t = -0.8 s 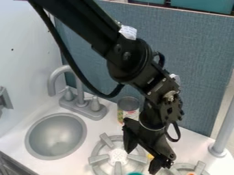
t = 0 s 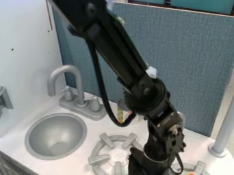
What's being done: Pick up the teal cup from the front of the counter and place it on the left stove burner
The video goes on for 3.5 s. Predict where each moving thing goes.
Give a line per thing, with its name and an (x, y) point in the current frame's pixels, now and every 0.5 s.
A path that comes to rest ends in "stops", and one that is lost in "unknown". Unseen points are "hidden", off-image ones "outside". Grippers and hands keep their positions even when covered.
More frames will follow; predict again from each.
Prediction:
teal cup: hidden hidden hidden hidden hidden (105, 138) (107, 142) (109, 145)

